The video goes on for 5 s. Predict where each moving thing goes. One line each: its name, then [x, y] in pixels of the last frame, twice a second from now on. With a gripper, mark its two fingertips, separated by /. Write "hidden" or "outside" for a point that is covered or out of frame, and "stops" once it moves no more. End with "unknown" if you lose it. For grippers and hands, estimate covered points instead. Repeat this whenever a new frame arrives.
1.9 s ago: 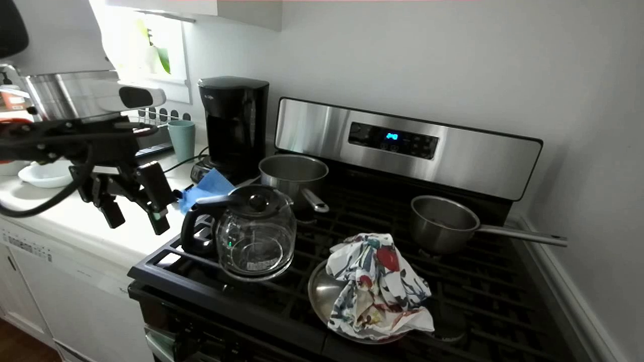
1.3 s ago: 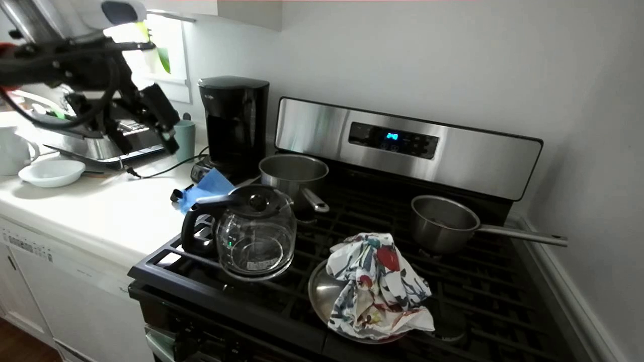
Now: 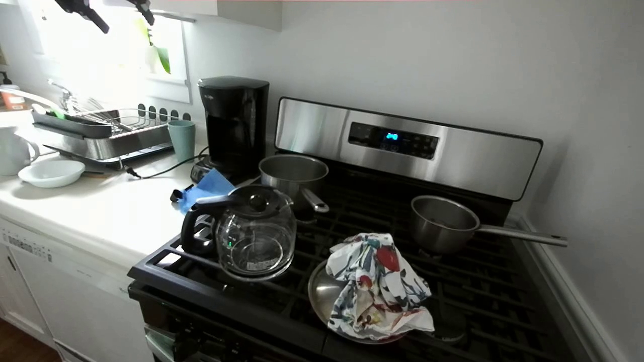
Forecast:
gripper: [153, 24]/[111, 32] outside outside outside outside outside outside outside outside outside outside

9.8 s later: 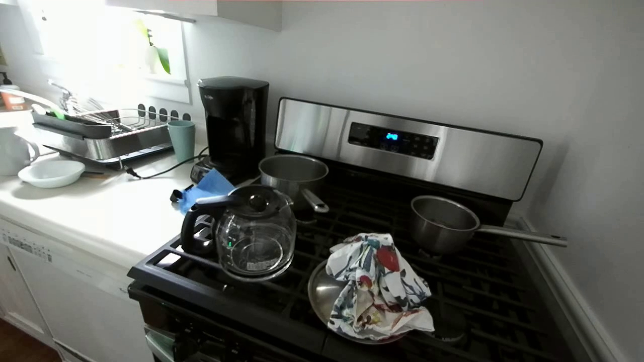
teal plastic cup: hidden [91, 22] [97, 61] [97, 98] [97, 134] [101, 157] [121, 177] [147, 199] [149, 205] stops
gripper: outside [107, 2]/[105, 1] [125, 69]/[123, 68] [120, 122]/[119, 121] [117, 149]/[115, 148] [117, 154]/[116, 152] [143, 180]/[142, 178] [163, 199]/[162, 198] [169, 202]/[166, 198] [172, 204]/[161, 189] [172, 189]/[155, 172]

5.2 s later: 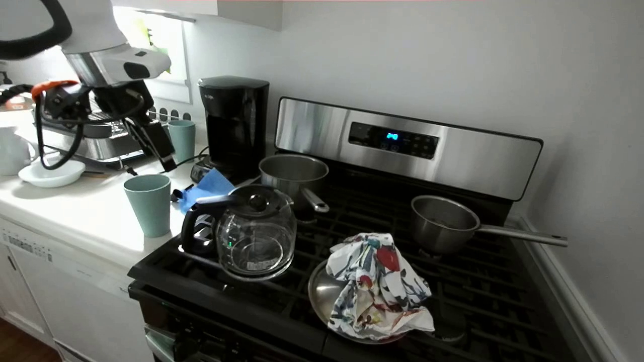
gripper: [172, 172]/[153, 158] [159, 129]/[140, 112] [150, 121]/[133, 98] [153, 125]/[138, 103] [153, 126]/[138, 104] [160, 133]/[149, 110] [165, 140]/[159, 119] [174, 141]/[170, 120] [175, 137]/[170, 117] [175, 139]/[171, 118] [177, 142]/[175, 121]

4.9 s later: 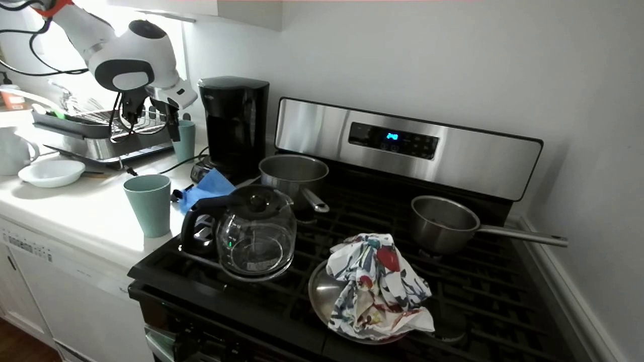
teal plastic cup: [182, 141] [182, 141] [182, 141] [182, 141] [182, 141] [179, 141] [174, 138] [168, 135] [160, 137] [156, 133] [154, 132]
gripper: [176, 141]/[173, 121] [178, 142]/[177, 122] [181, 145]/[181, 126] [183, 147]/[182, 135] [183, 144]/[183, 142] [181, 145]/[180, 144] [178, 141]/[177, 140] [174, 136]/[173, 135] [165, 139]/[164, 138] [162, 134]/[161, 133] [157, 135]/[156, 134]

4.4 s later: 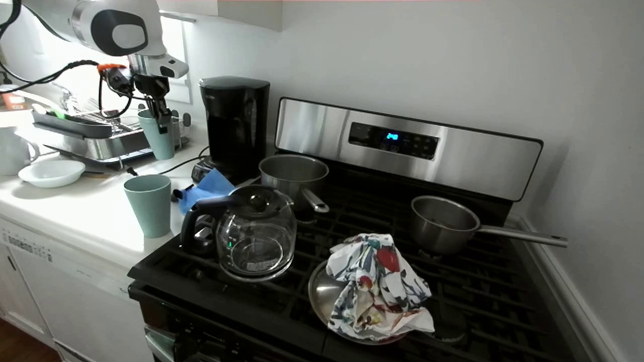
teal plastic cup: [157, 134] [154, 132] [152, 131] [148, 123] [143, 107] [143, 110] [135, 85] [124, 46] [122, 20] [120, 15] [116, 5]
gripper: [164, 134]/[163, 133] [157, 135]/[156, 134] [159, 133]/[158, 132] [156, 119]/[155, 118] [153, 101]/[152, 100] [153, 105]/[152, 104] [148, 84]/[146, 84] [135, 41]/[133, 41] [135, 1]/[132, 1] outside outside

